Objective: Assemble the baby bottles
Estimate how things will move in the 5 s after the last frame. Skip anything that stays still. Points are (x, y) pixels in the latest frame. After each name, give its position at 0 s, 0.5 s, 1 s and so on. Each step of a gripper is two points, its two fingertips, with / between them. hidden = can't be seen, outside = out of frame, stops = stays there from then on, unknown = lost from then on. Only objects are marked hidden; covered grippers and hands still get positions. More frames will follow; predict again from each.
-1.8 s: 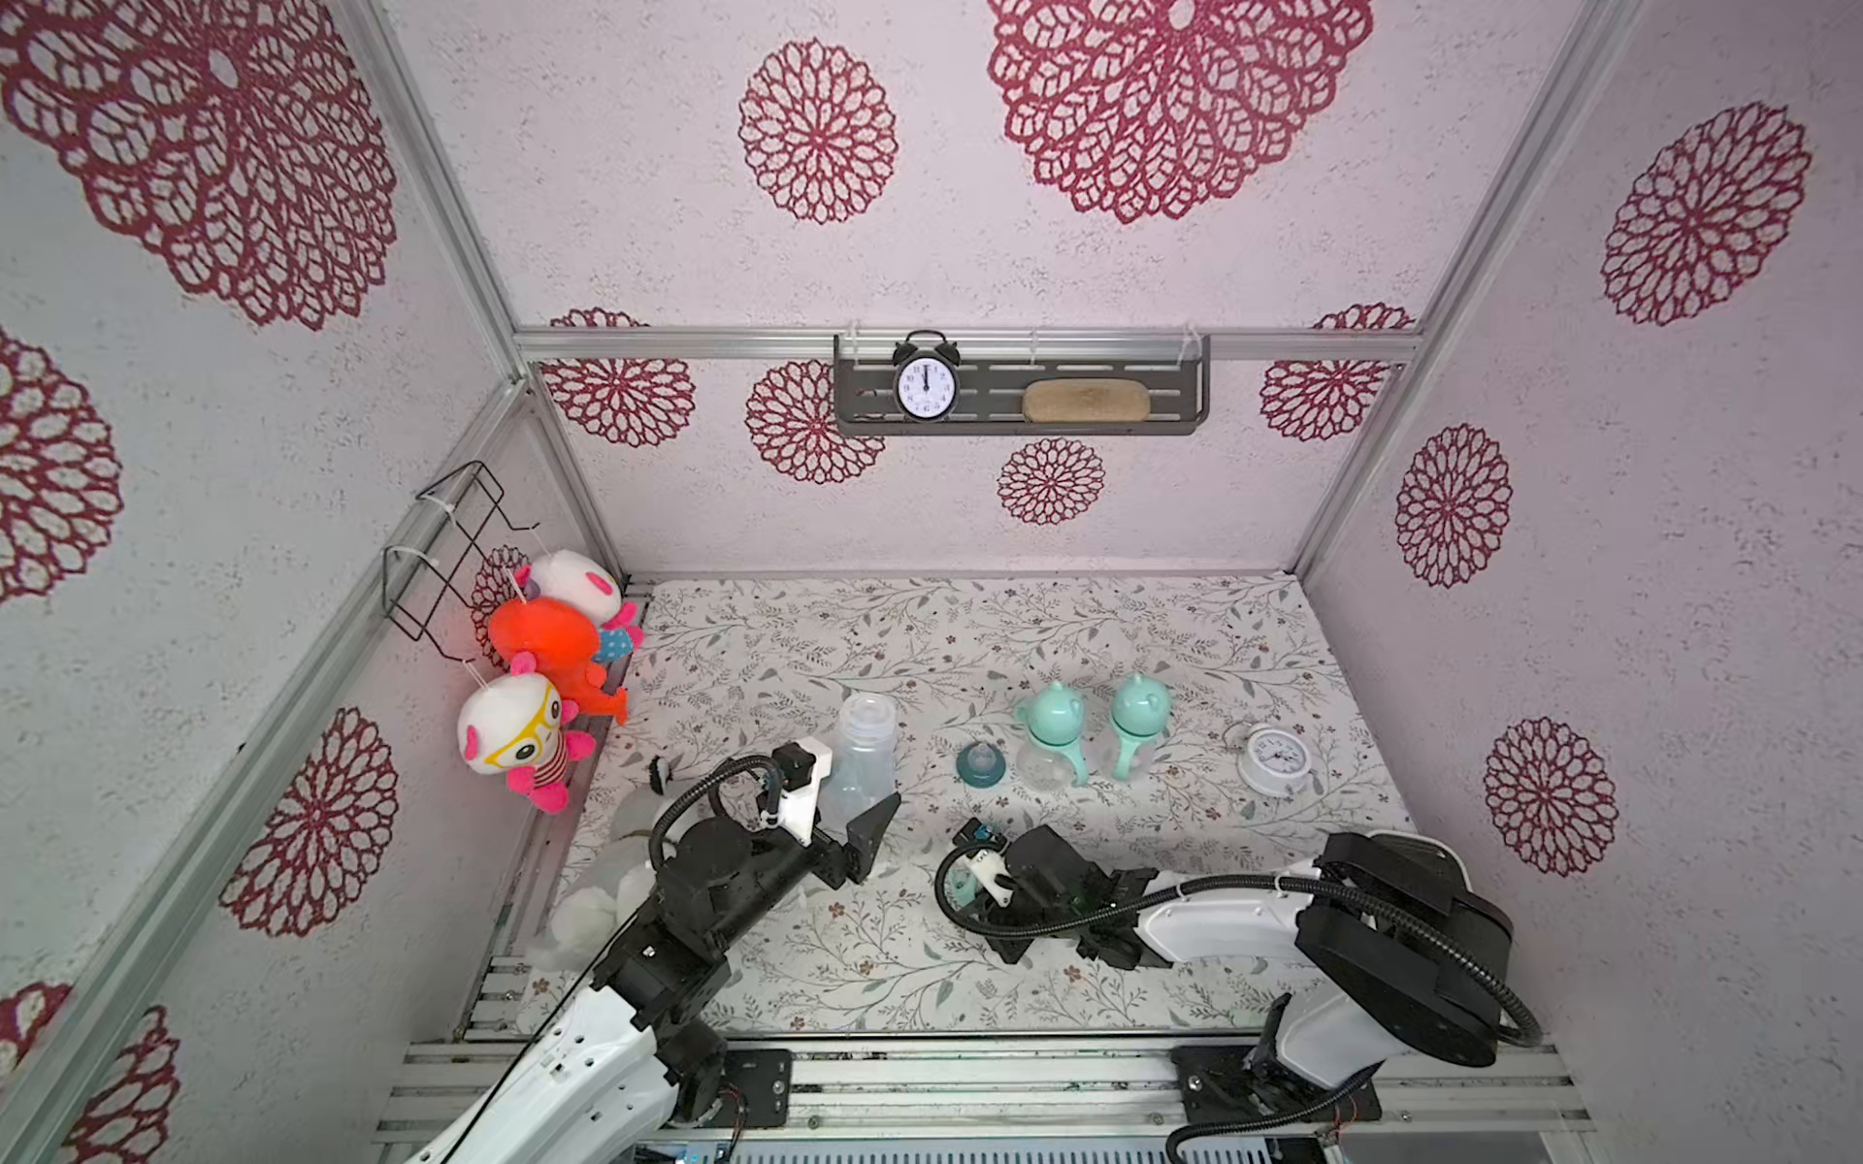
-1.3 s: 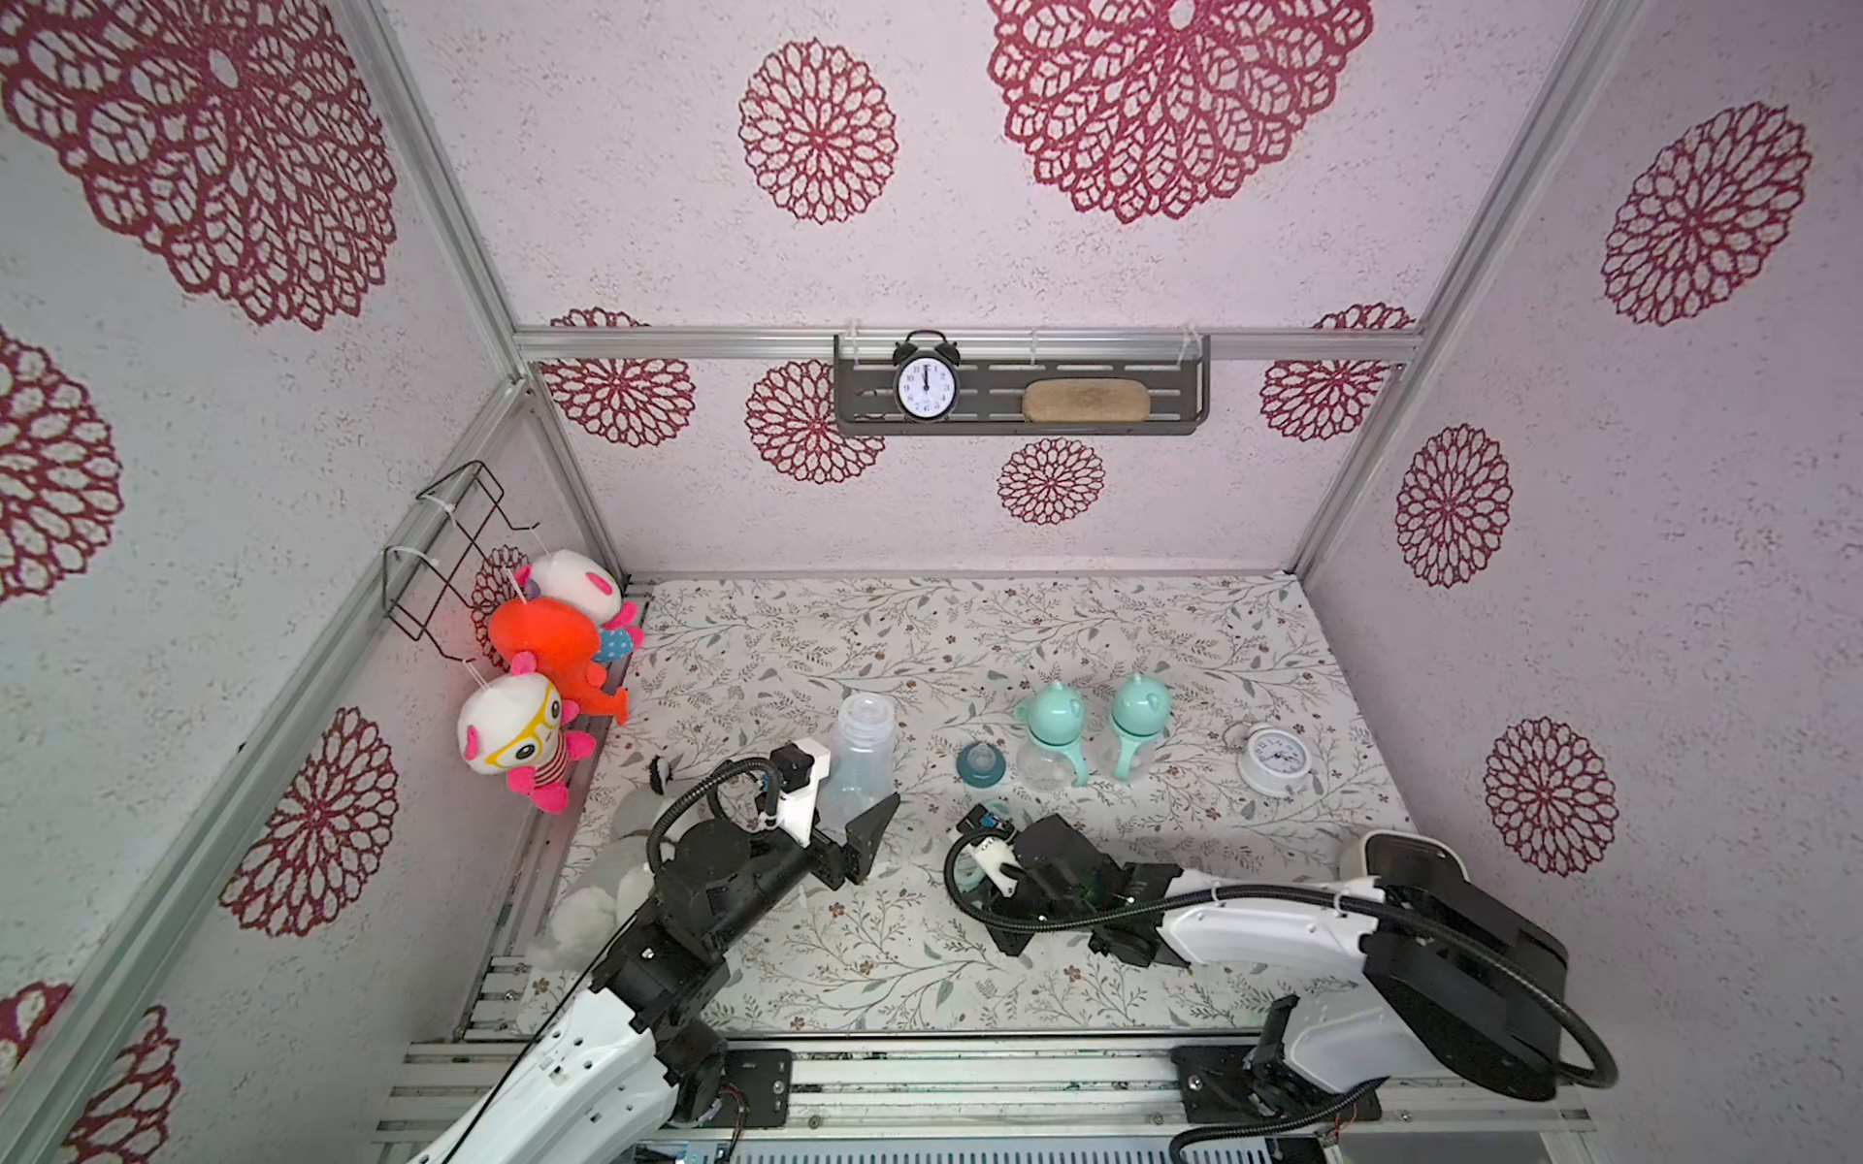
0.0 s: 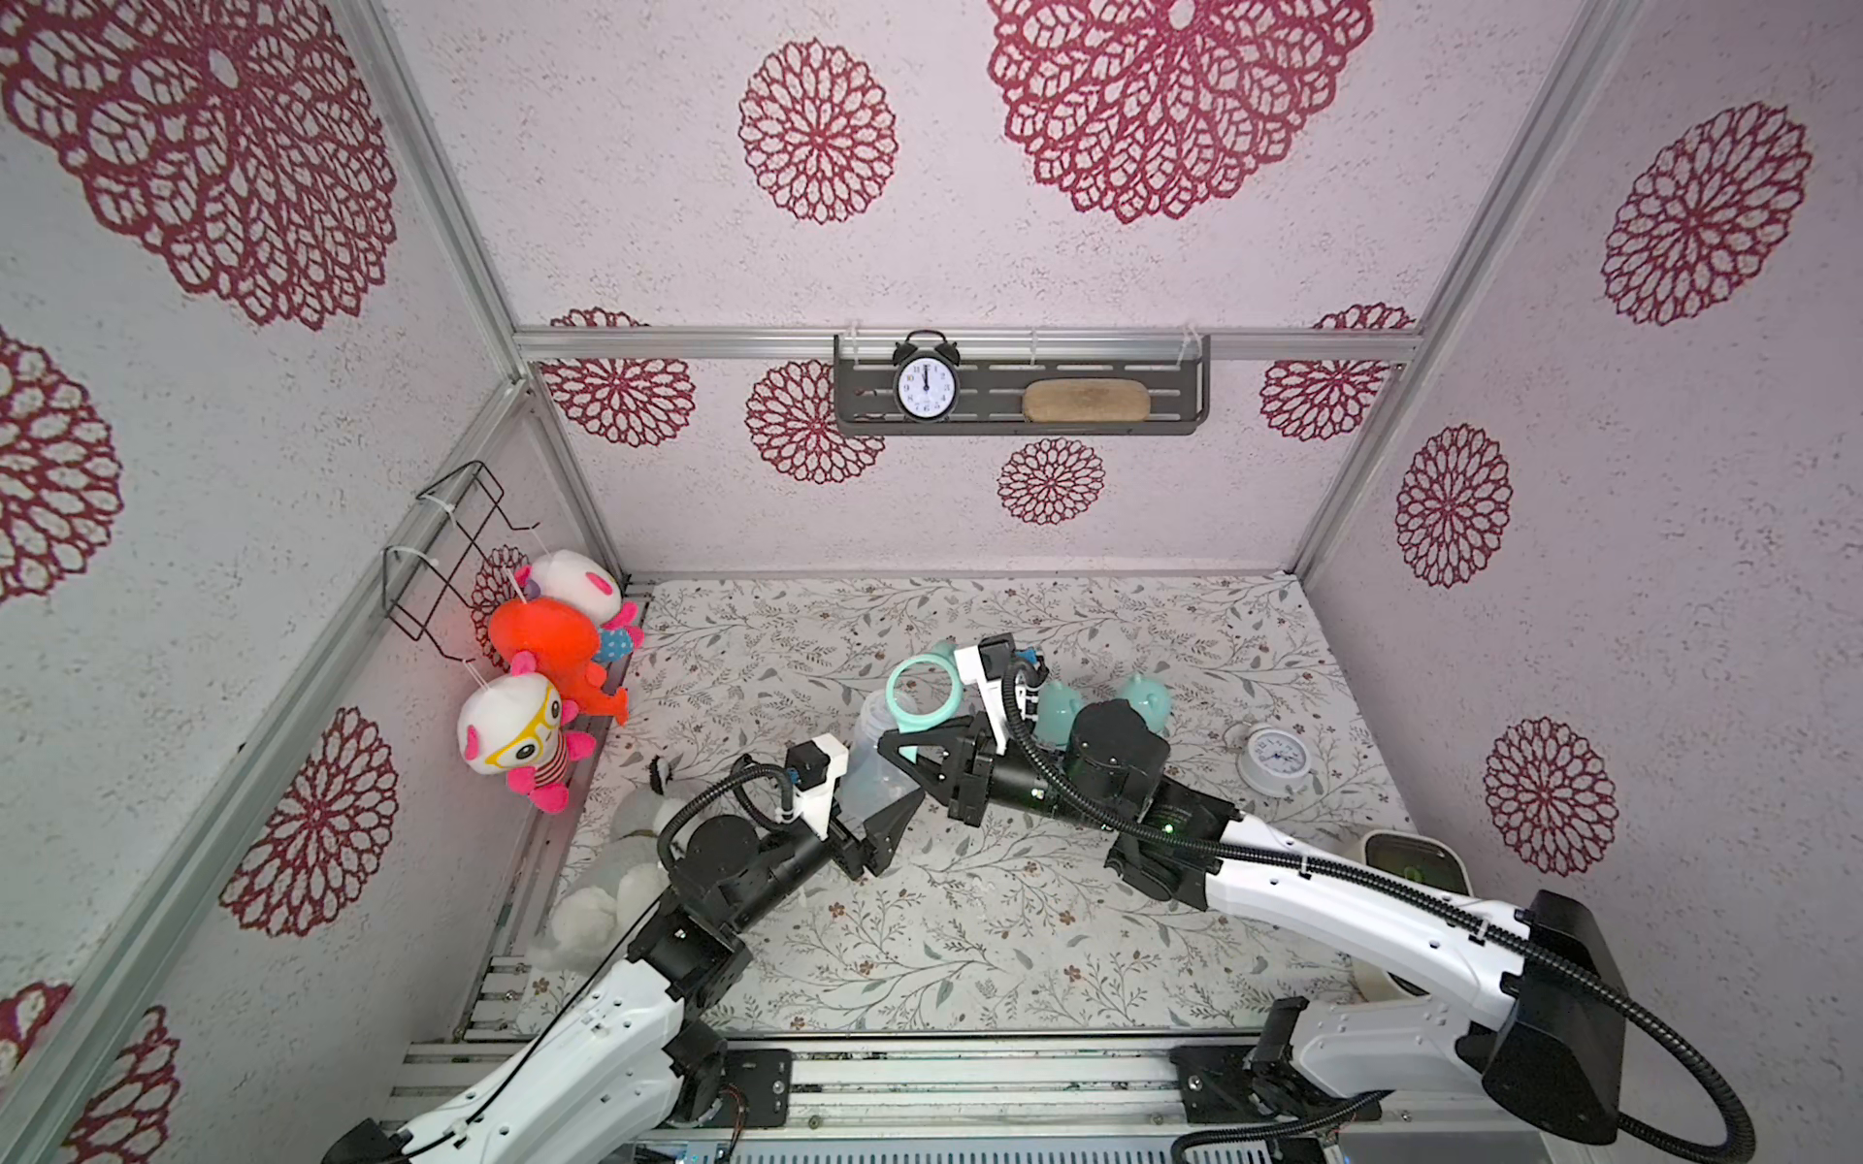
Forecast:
clear baby bottle body: (879, 760) (879, 760) (876, 757) (873, 754) (864, 751) (862, 751) (850, 749) stops
mint handle ring: (923, 693) (905, 690) (891, 698) (879, 713) (870, 722) (867, 725) (851, 723) stops
robot's left gripper: (871, 748)/(922, 793) (872, 746)/(923, 792) (869, 741)/(920, 786) (864, 737)/(917, 783) (857, 739)/(911, 782) (849, 738)/(904, 778) (825, 736)/(883, 772) (823, 743)/(880, 778) stops
robot's right gripper: (881, 741)/(884, 738) (865, 739)/(867, 736) (850, 745)/(851, 743) (843, 758)/(844, 756) (845, 777)/(851, 770) (870, 790)/(893, 769) (927, 778)/(968, 752) (922, 782)/(976, 749) (928, 770)/(980, 740) (942, 760)/(994, 734) (930, 770)/(977, 747)

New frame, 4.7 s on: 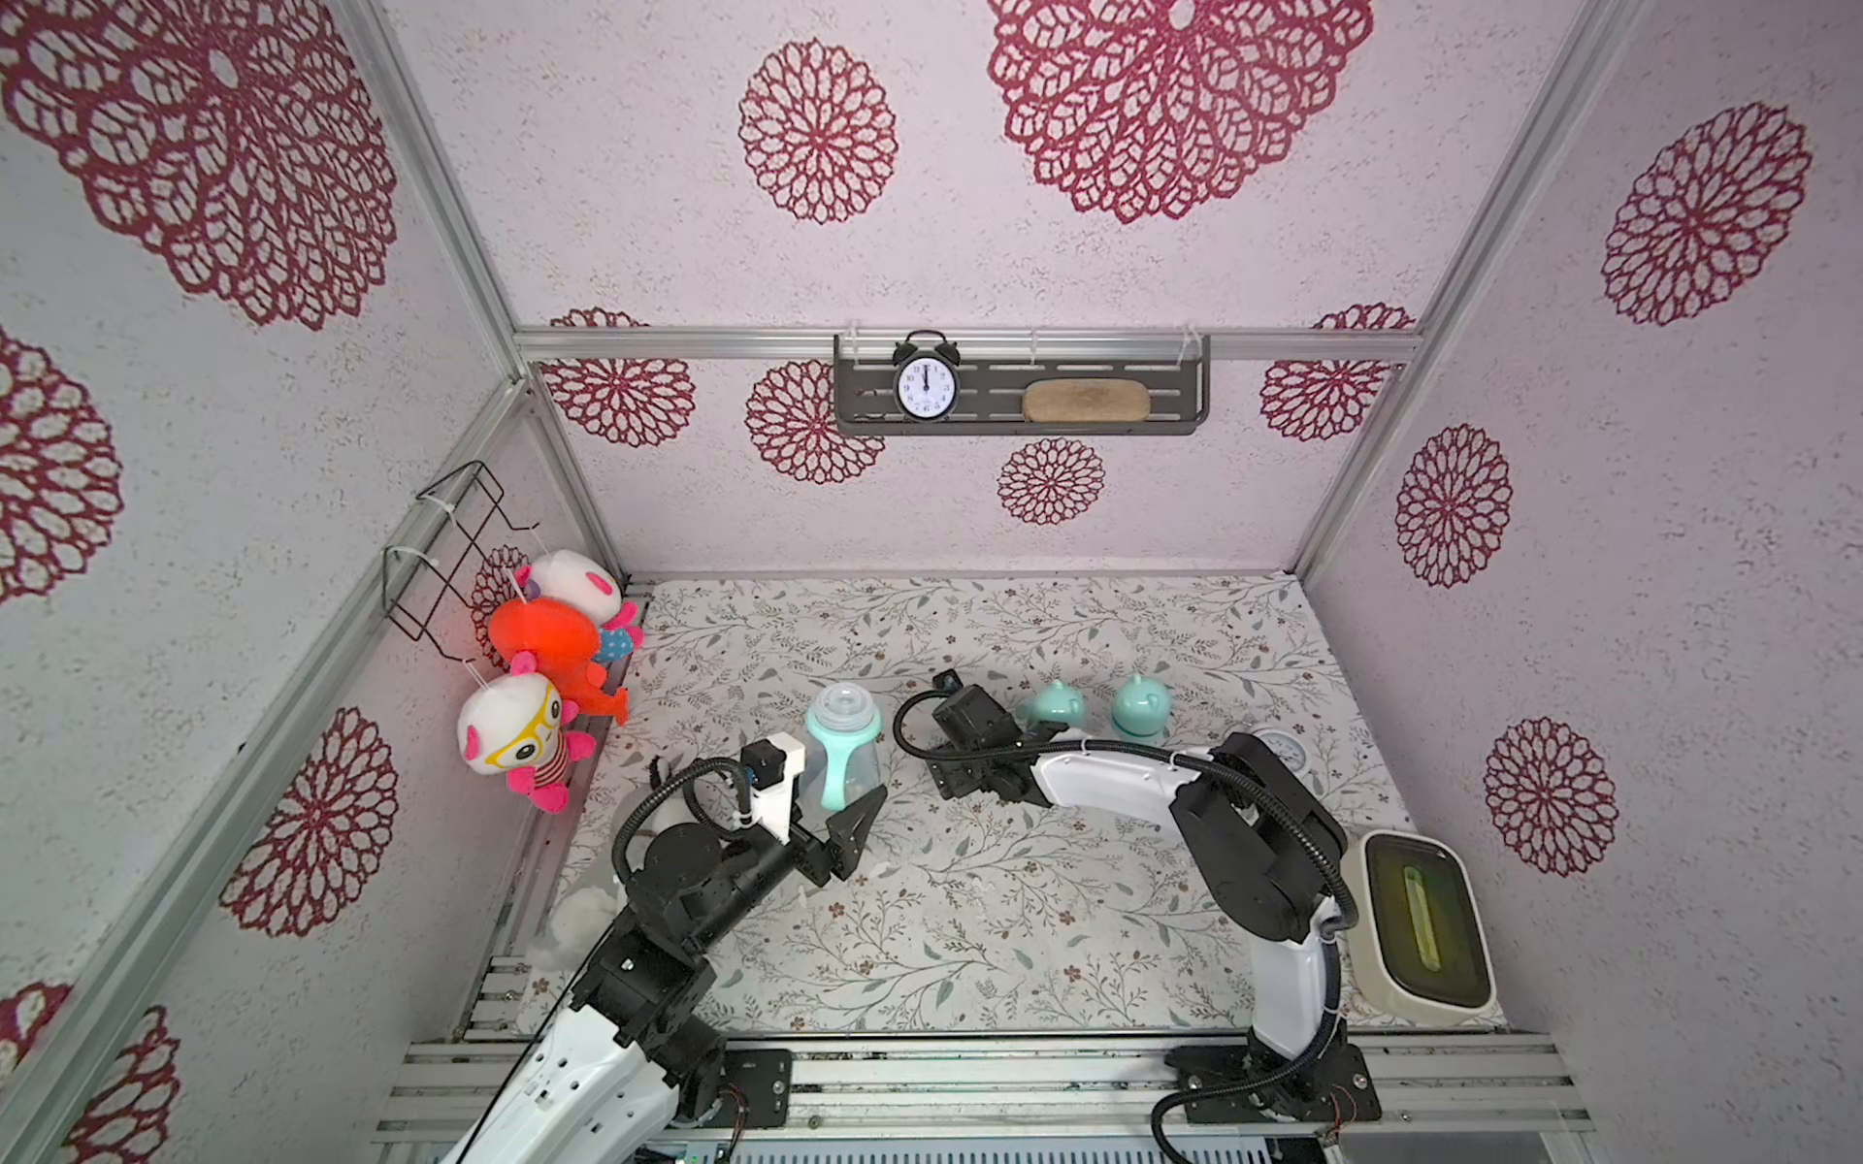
clear baby bottle body: (844, 751) (844, 751) (844, 751) (844, 751) (844, 751) (844, 751) (844, 751) (856, 758) (877, 768) (897, 779) (911, 790)
mint handle ring: (841, 727) (841, 727) (841, 727) (841, 727) (841, 727) (841, 727) (841, 727) (858, 734) (882, 746) (904, 758) (921, 770)
robot's left gripper: (827, 753)/(882, 790) (827, 753)/(882, 790) (826, 753)/(882, 789) (826, 753)/(882, 790) (827, 754)/(882, 790) (827, 754)/(883, 790) (828, 754)/(884, 791) (840, 759)/(893, 796) (864, 768)/(912, 809) (888, 779)/(933, 824) (905, 787)/(947, 837)
robot's right gripper: (939, 762)/(990, 738) (923, 776)/(968, 753) (907, 807)/(956, 775) (926, 808)/(975, 776) (925, 819)/(970, 790) (925, 819)/(968, 791) (927, 815)/(966, 789) (941, 799)/(983, 774) (973, 760)/(1018, 735) (961, 724)/(1002, 696) (935, 747)/(972, 721)

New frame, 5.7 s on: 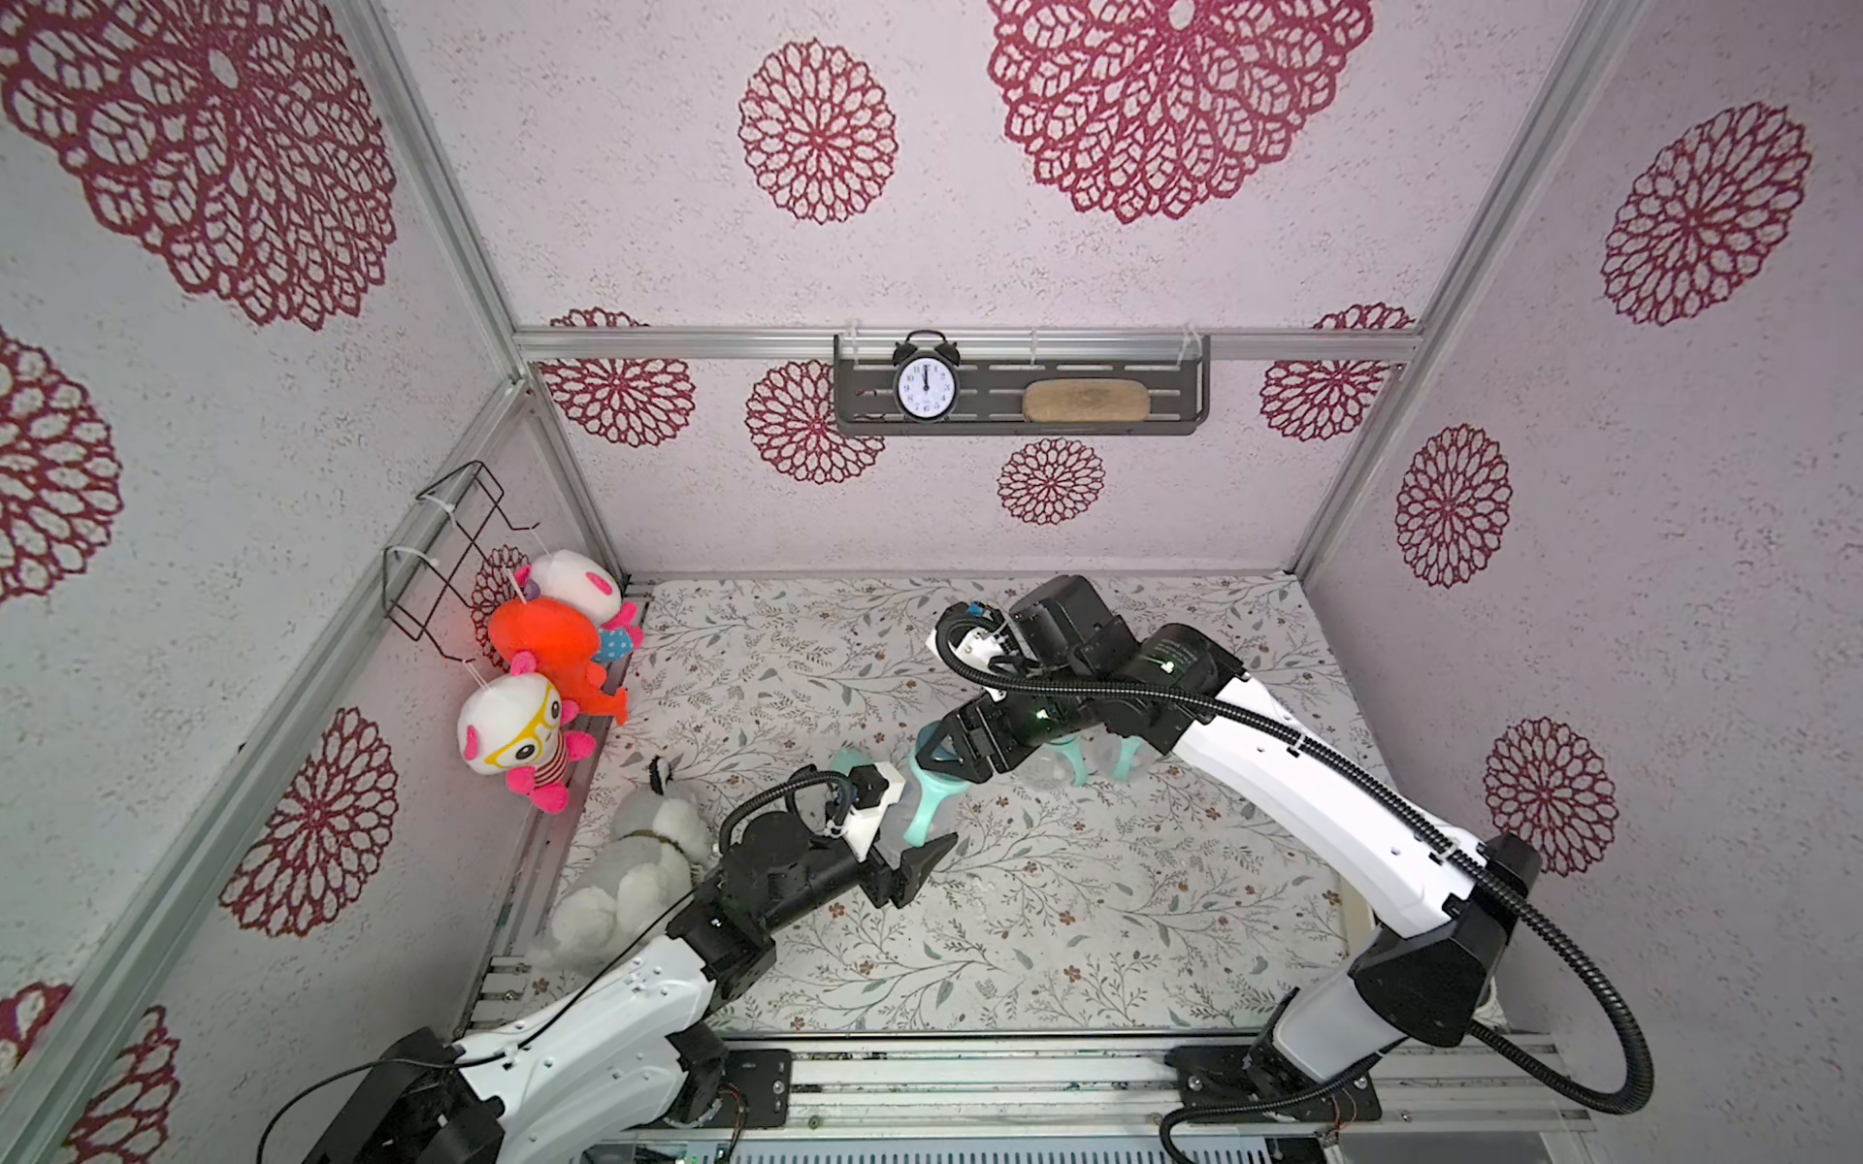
teal nipple collar: (940, 748) (943, 756) (949, 765) (959, 776) (968, 778) (971, 773) (962, 761) (948, 759) (945, 769) stops
robot's right gripper: (922, 761)/(959, 735) (925, 773)/(961, 745) (920, 769)/(963, 755) (931, 771)/(982, 777) (931, 775)/(988, 788) (925, 776)/(993, 786) (954, 778)/(1016, 765) (974, 812)/(1014, 760) (948, 805)/(979, 744) stops

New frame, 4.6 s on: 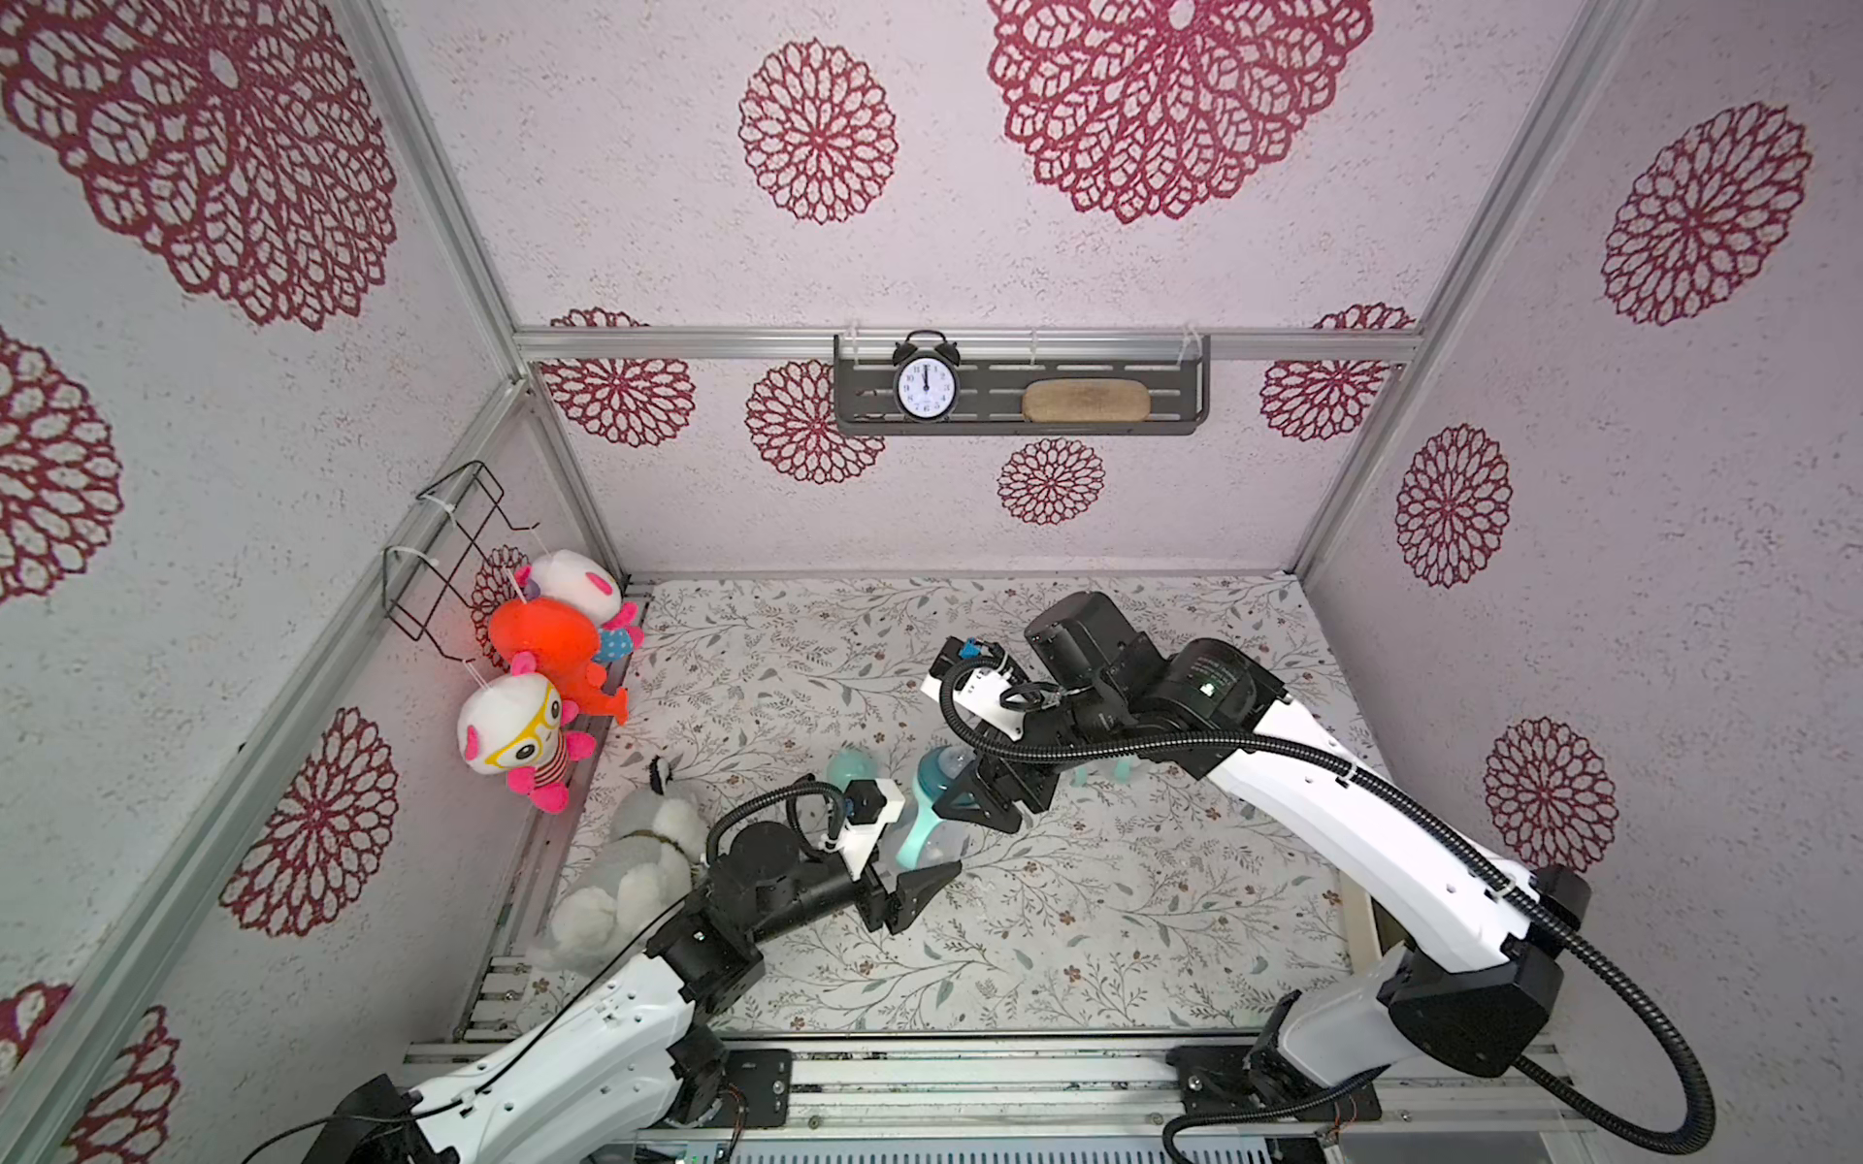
robot's right gripper: (938, 810)/(967, 751) (934, 805)/(962, 749) (930, 805)/(956, 754) (933, 800)/(955, 756) (929, 786)/(959, 753) (927, 770)/(972, 778) (928, 767)/(981, 782) (947, 798)/(997, 764) (975, 806)/(1006, 749) (970, 811)/(993, 761) (967, 808)/(990, 763)

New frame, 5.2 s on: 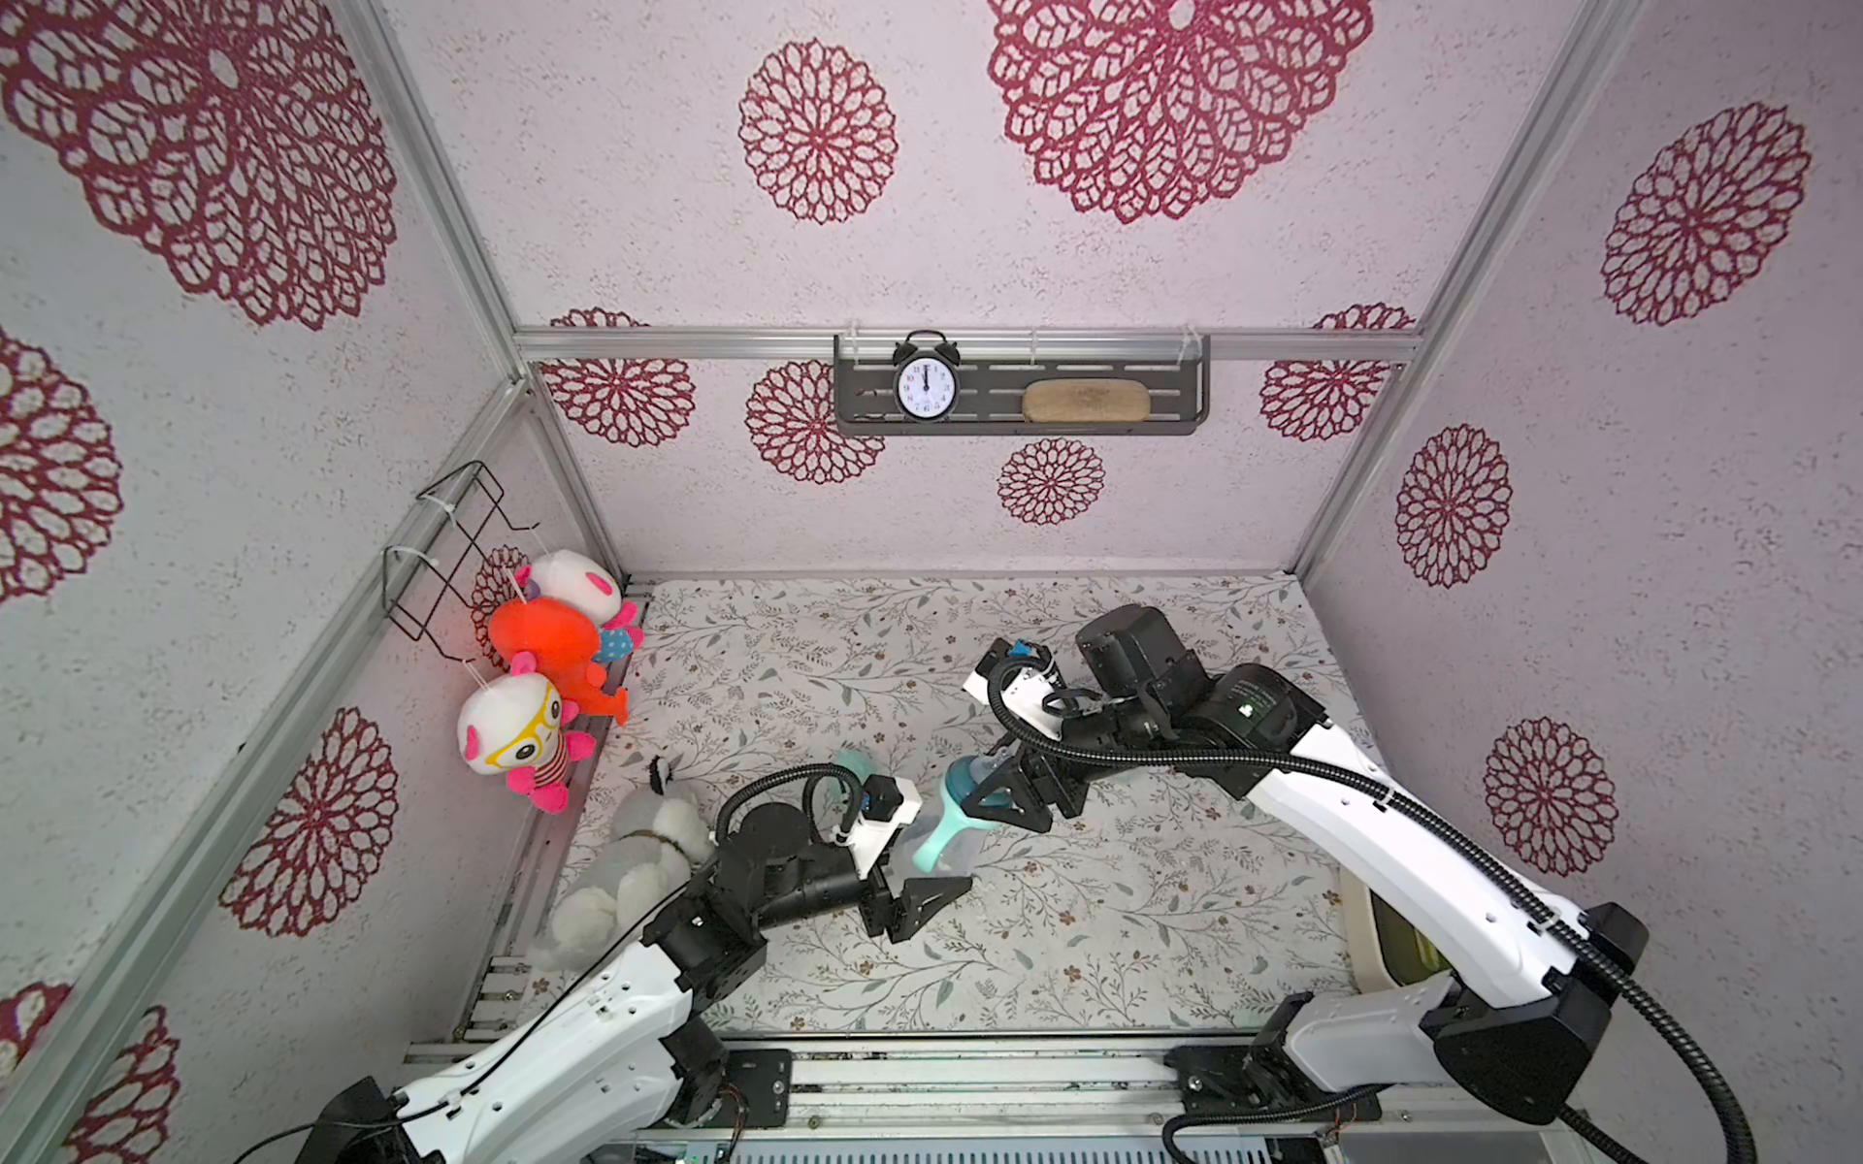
clear baby bottle body: (940, 824) (940, 824) (933, 814) (931, 799) (932, 794) (936, 792) (940, 790) (943, 784) (958, 773) stops
mint handle ring: (961, 800) (961, 800) (956, 791) (955, 779) (955, 773) (959, 771) (964, 770) (967, 764) stops
teal nipple collar: (975, 780) (975, 780) (968, 770) (967, 759) (967, 756) (967, 754) (970, 753) (975, 746) (975, 736) stops
robot's left gripper: (937, 822)/(968, 883) (937, 823)/(968, 883) (925, 814)/(962, 871) (909, 801)/(955, 854) (894, 799)/(945, 848) (898, 790)/(950, 842) (903, 786)/(956, 837) (902, 779)/(956, 829) (894, 774)/(959, 832) (870, 782)/(940, 830) (798, 762)/(876, 783)
robot's right gripper: (966, 807)/(988, 763) (964, 805)/(984, 766) (956, 795)/(981, 764) (945, 763)/(982, 760) (945, 759)/(985, 778) (941, 740)/(991, 762) (936, 732)/(993, 758) (933, 739)/(983, 763) (936, 743)/(981, 752) (945, 727)/(993, 714) (930, 749)/(974, 726)

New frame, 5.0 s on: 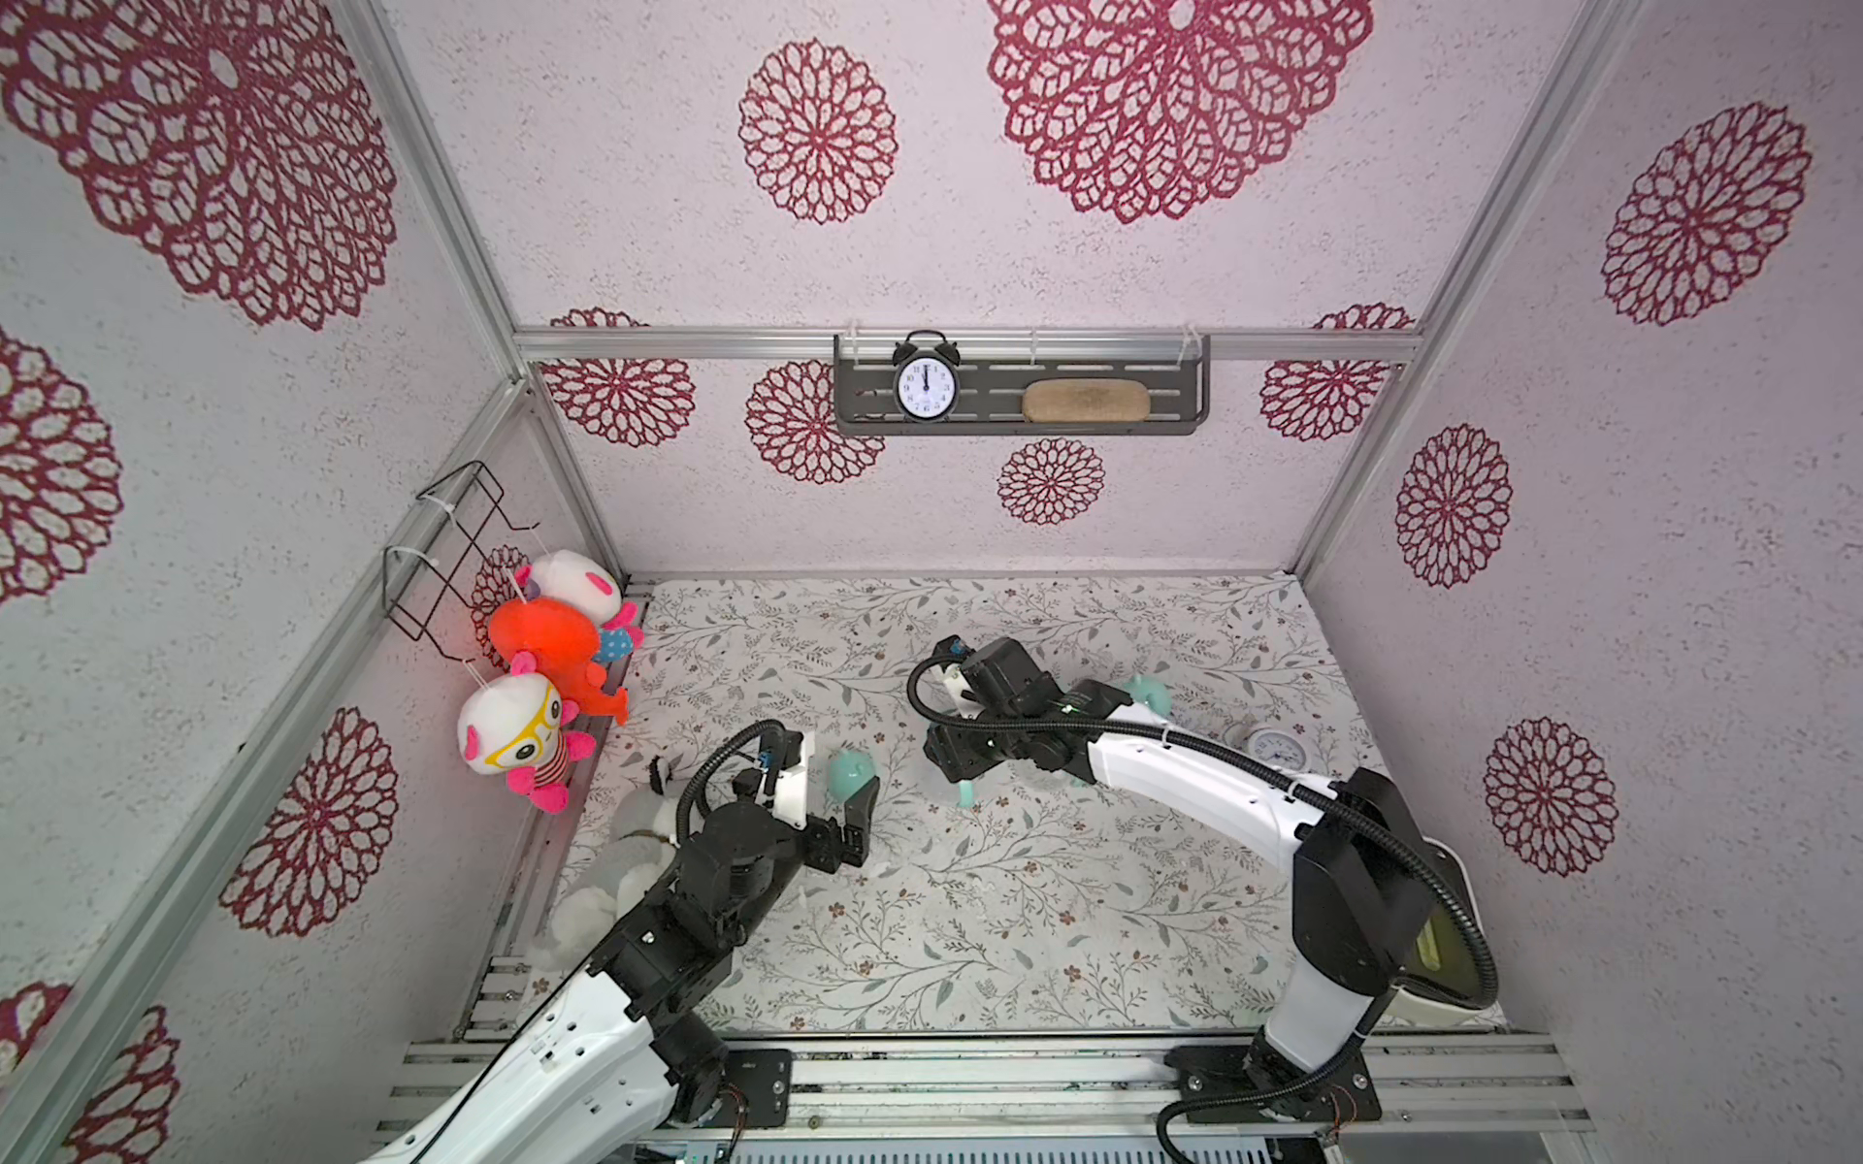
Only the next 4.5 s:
mint bottle cap: (850, 774) (850, 774) (850, 774) (850, 774) (850, 774) (850, 774) hidden hidden hidden (844, 693)
robot's left gripper: (798, 762)/(876, 783) (772, 771)/(850, 776) (768, 773)/(844, 773) (766, 775)/(842, 773) (729, 761)/(806, 746) (679, 766)/(761, 744) (664, 779)/(748, 756) (666, 779)/(750, 757) (670, 780)/(753, 759) (688, 783)/(768, 762)
robot's right gripper: (930, 749)/(974, 726) (930, 747)/(972, 721) (923, 741)/(965, 715) (914, 735)/(966, 699) (876, 727)/(930, 680) (832, 765)/(879, 717) (823, 787)/(868, 747) (828, 789)/(869, 756) (829, 786)/(865, 758) (823, 708)/(867, 678)

